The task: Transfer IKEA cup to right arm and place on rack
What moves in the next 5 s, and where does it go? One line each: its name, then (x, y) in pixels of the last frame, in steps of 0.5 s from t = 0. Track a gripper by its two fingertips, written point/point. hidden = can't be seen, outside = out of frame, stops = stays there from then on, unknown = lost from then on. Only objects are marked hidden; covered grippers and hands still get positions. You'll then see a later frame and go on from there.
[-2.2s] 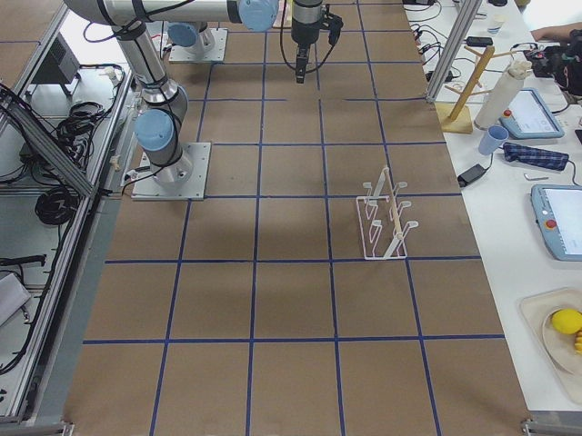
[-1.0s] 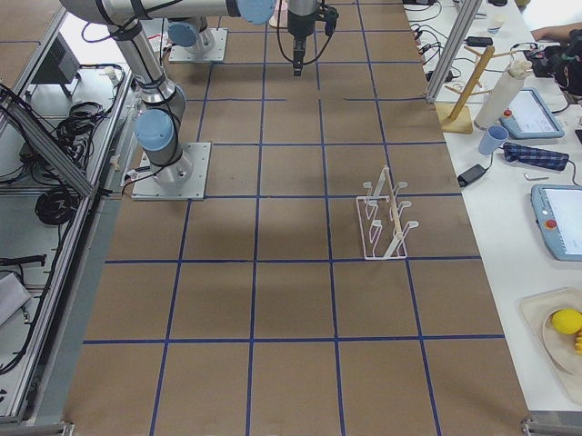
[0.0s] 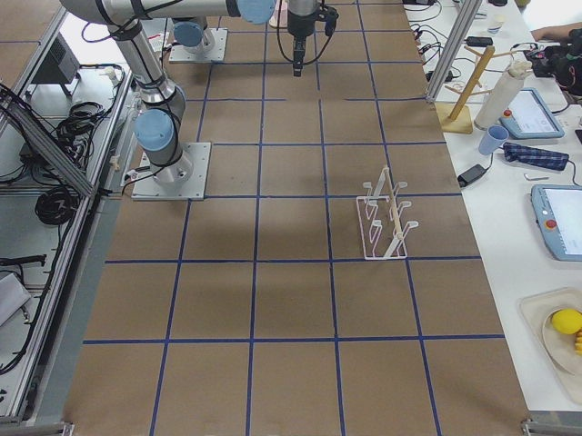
robot's right gripper: (300, 58)/(297, 77) (296, 53)/(293, 71) (292, 51)/(290, 70) stops

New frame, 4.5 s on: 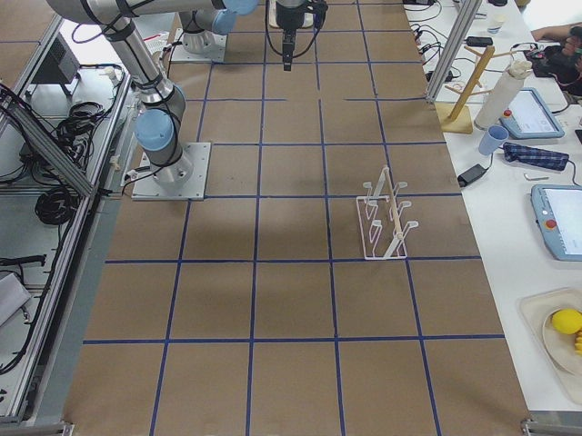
robot's right gripper: (290, 52)/(287, 71) (291, 55)/(288, 73) (292, 54)/(289, 73) (295, 30)/(292, 54) (309, 4)/(305, 34) outside/(316, 20) outside/(319, 11) outside/(319, 4) outside outside outside

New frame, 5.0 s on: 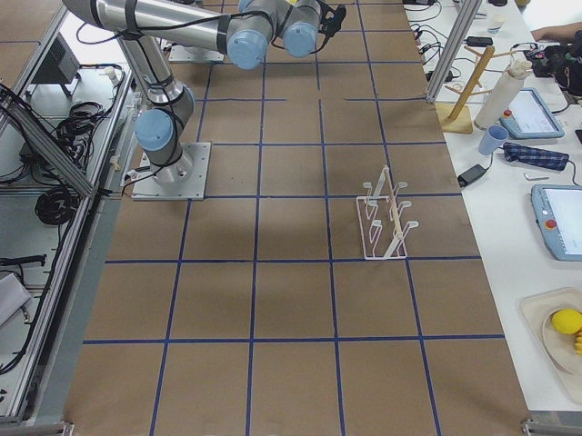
pale grey cup: hidden hidden hidden hidden hidden hidden (312, 94) (319, 119) (331, 139) (341, 156) (350, 169)
robot's left gripper: outside outside outside outside outside (306, 1)/outside outside outside outside outside outside
robot's right gripper: outside outside outside outside (332, 3)/(322, 23) (323, 43)/(315, 63) (321, 85)/(315, 104) (321, 109)/(321, 127) (336, 126)/(338, 143) (346, 147)/(349, 164) (354, 155)/(358, 172)

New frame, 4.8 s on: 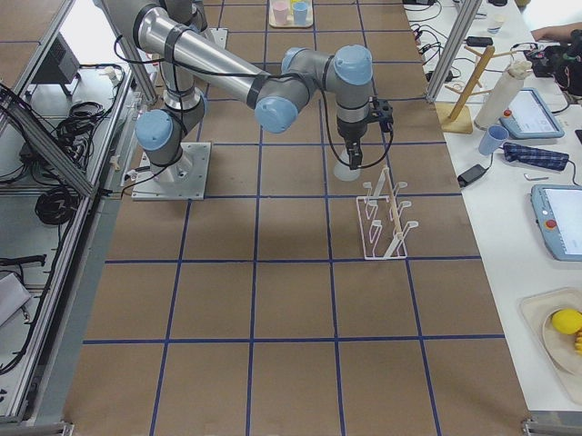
pale grey cup: (347, 167) (354, 172) (361, 177) (364, 181) (364, 185) (363, 189) (362, 191) stops
robot's right gripper: (350, 152)/(353, 169) (361, 159)/(364, 176) (365, 165)/(369, 181) (366, 167)/(370, 183) (367, 173)/(371, 190) (365, 178)/(369, 194) (364, 178)/(369, 198) (363, 170)/(367, 193) (344, 135)/(349, 159) (330, 99)/(333, 121) (314, 69)/(316, 88)

